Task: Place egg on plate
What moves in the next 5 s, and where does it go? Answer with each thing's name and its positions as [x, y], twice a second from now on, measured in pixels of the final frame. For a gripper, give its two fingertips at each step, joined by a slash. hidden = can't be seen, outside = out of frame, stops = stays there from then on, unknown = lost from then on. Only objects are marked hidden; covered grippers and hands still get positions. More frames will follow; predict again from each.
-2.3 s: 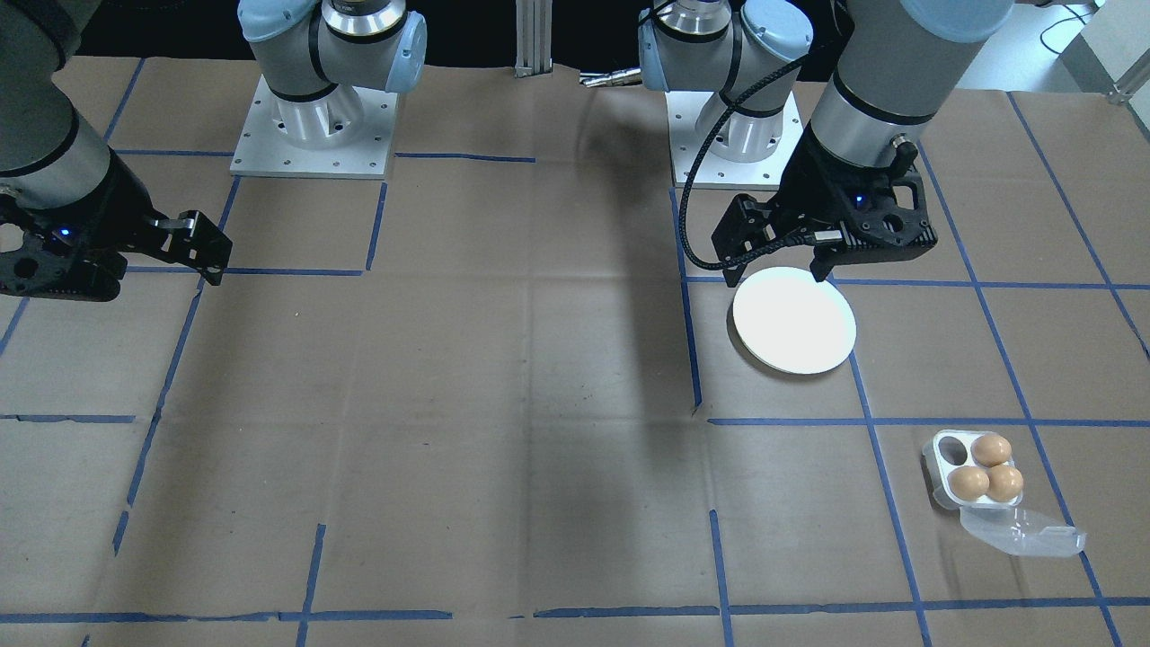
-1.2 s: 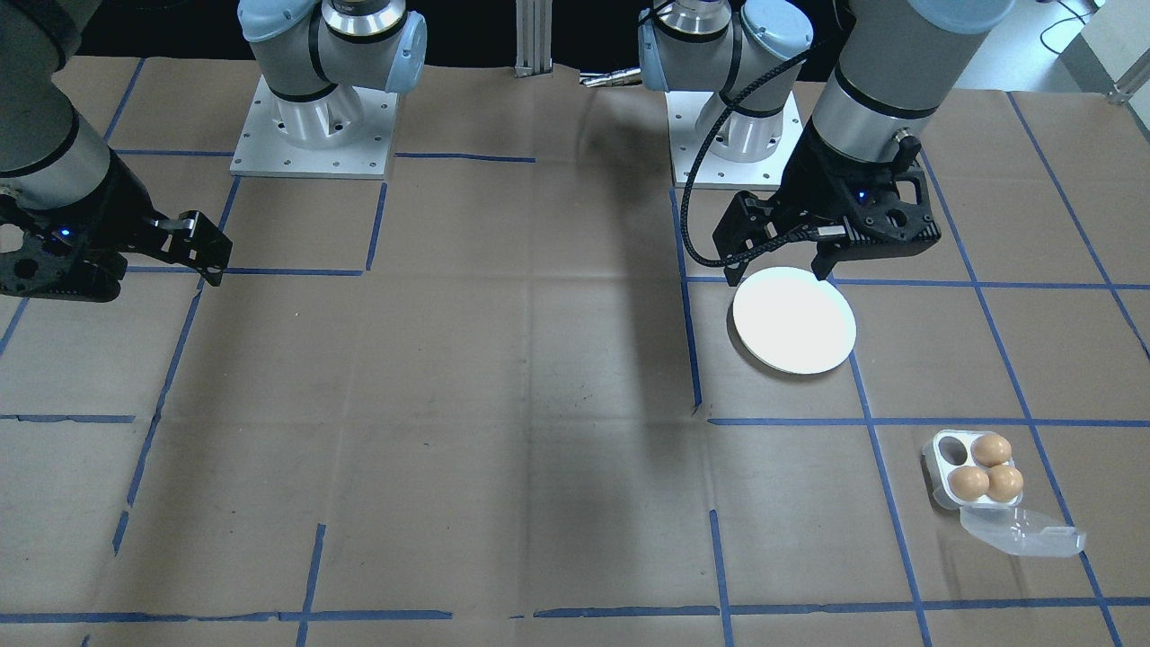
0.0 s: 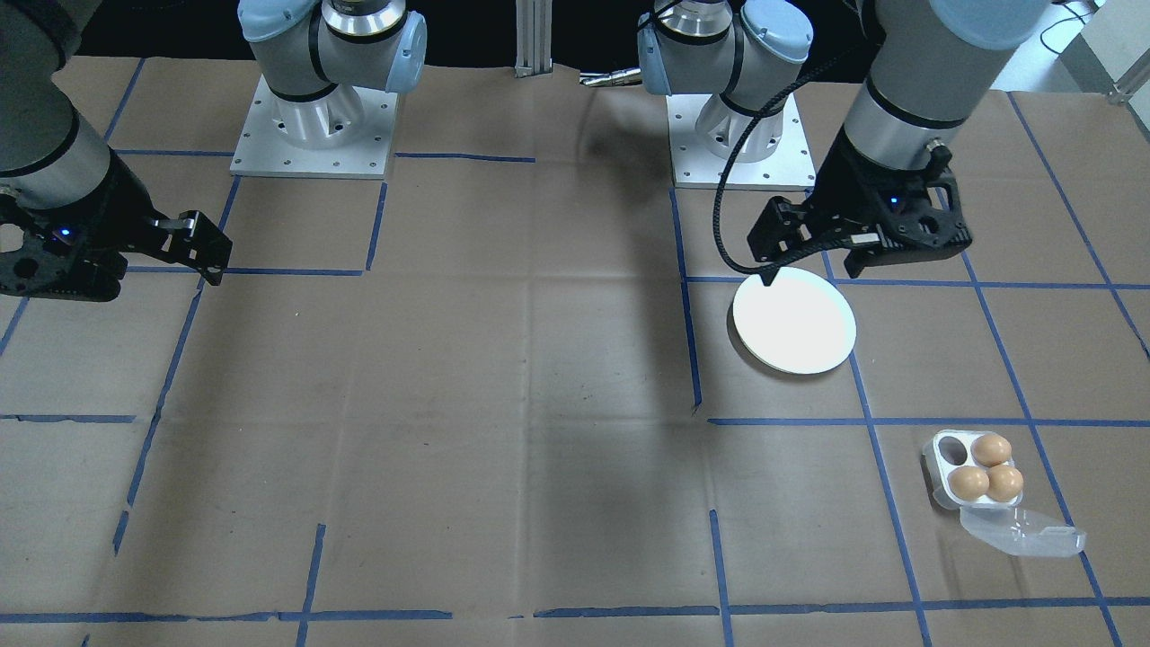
brown egg: [992, 449] [992, 449] [992, 449] [992, 449] [992, 449] [992, 449] [993, 449] [994, 449] [995, 449] [1012, 448] [942, 392]
robot's left gripper: [850, 272]/[771, 280] [967, 274]/[898, 301] [1013, 314]/[956, 344] [1035, 371]/[979, 396] [1031, 418]/[973, 430] [1032, 440]/[975, 450] [1023, 445]/[969, 454] [1015, 447]/[974, 454] [1005, 445]/[977, 450] [1022, 443]/[993, 449] [996, 392]/[967, 397]

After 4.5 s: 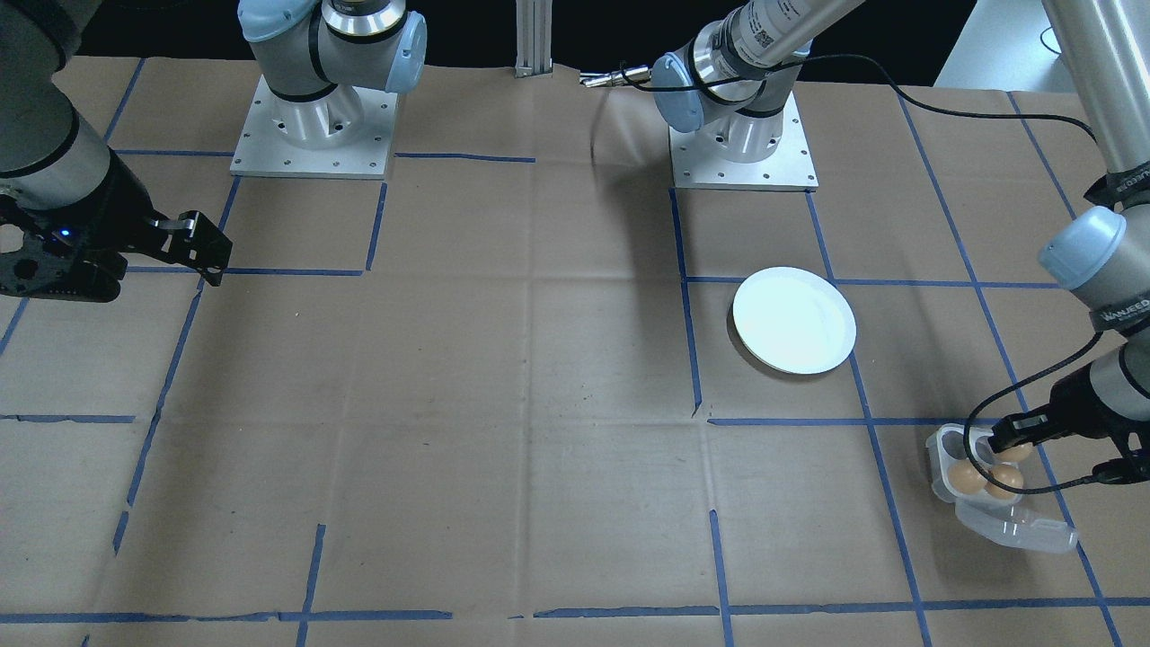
brown egg: [1013, 448] [936, 387] [868, 341] [833, 338] [805, 338] [802, 351] stops
robot's left gripper: [1023, 442]/[993, 447] [989, 386]/[960, 391] [862, 326]/[838, 330] [824, 306]/[801, 310] [831, 305]/[799, 311] [878, 332]/[831, 340] [959, 399]/[907, 410] [1011, 439]/[971, 472] [1001, 451]/[984, 502] [979, 451]/[976, 508] [977, 445]/[975, 503]

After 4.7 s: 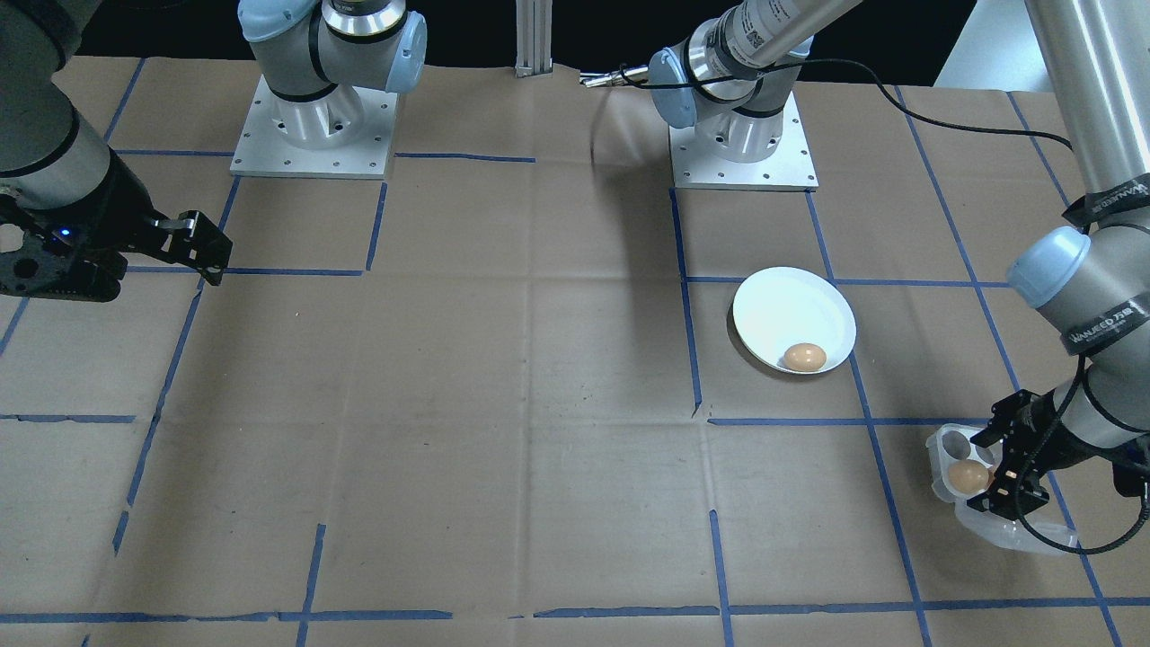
brown egg: [967, 476] [967, 476] [967, 476] [967, 476] [973, 474] [987, 468] [990, 456] [922, 401] [855, 345] [801, 304] [800, 314]
robot's left gripper: [977, 448]/[974, 506] [975, 445]/[975, 503] [971, 446]/[973, 503] [968, 448]/[971, 503] [962, 456]/[964, 501] [972, 464]/[974, 496] [1000, 449]/[1004, 481] [934, 373]/[933, 404] [837, 311]/[831, 340] [809, 289]/[800, 318] [818, 277]/[800, 332]

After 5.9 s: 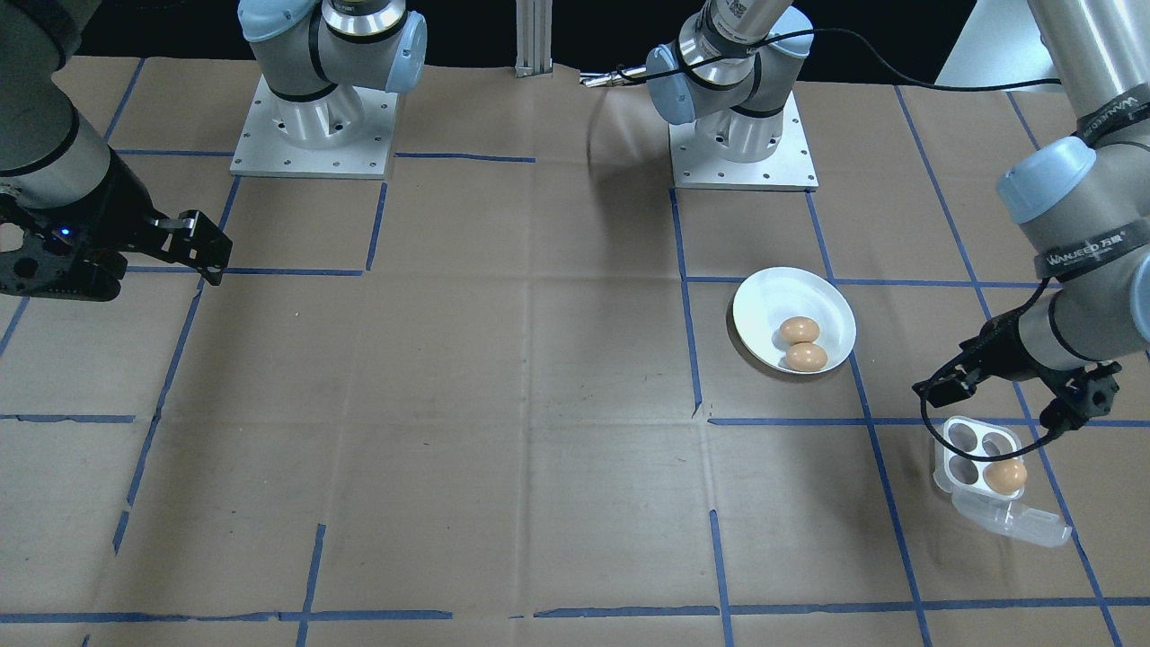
brown egg: [1006, 474] [1006, 474] [1006, 474] [1006, 474] [1006, 474] [1006, 474] [1007, 474] [1010, 474] [1014, 476] [1011, 465] [974, 406]
robot's left gripper: [965, 354]/[920, 393] [1015, 416]/[954, 422] [1043, 456]/[977, 442] [1053, 476]/[988, 454] [1046, 483]/[992, 464] [1044, 485]/[990, 467] [1037, 488]/[984, 469] [1025, 488]/[988, 475] [1021, 486]/[991, 477] [1036, 482]/[1005, 474] [1016, 429]/[986, 424]

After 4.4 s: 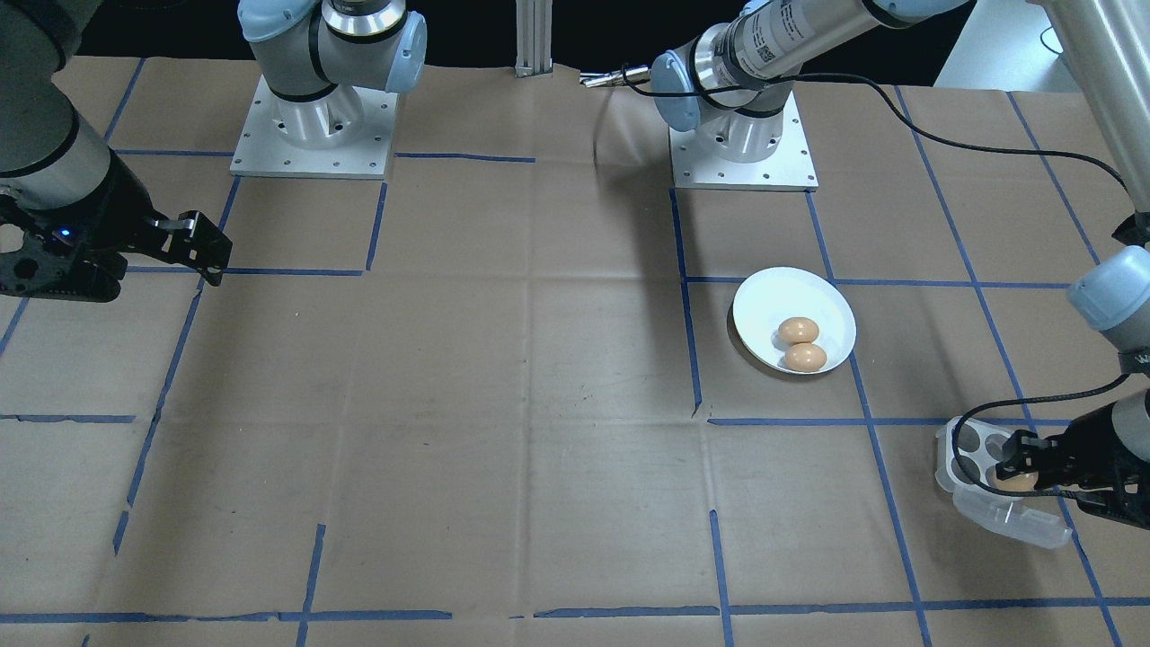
brown egg: [1019, 478] [982, 419] [940, 365] [881, 328] [822, 291] [819, 290] [822, 293] stops
robot's left gripper: [1031, 484]/[1000, 476] [1029, 449]/[998, 441] [935, 349]/[909, 349] [840, 284]/[819, 286] [829, 289]/[809, 292] [838, 298]/[816, 301] [864, 308]/[821, 314] [946, 356]/[892, 362] [940, 370]/[875, 382] [875, 361]/[800, 374] [830, 348]/[744, 359]

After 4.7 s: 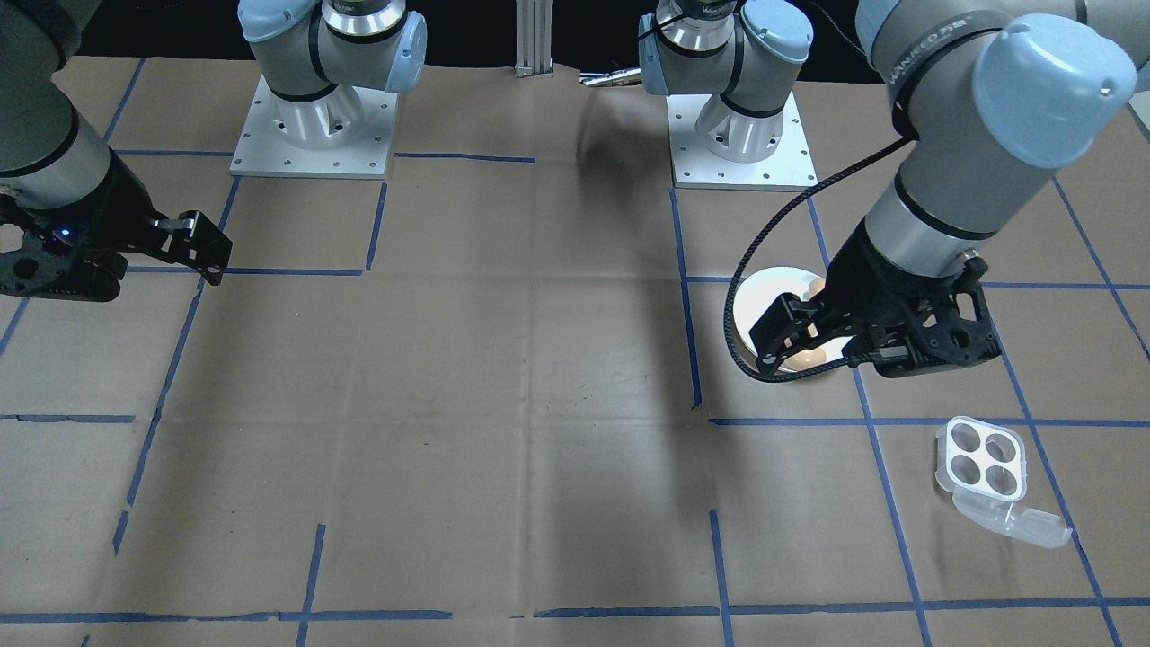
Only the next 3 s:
robot's left gripper: [848, 360]/[768, 370] [829, 337]/[741, 350] [803, 289]/[717, 296] [810, 278]/[724, 285] stops

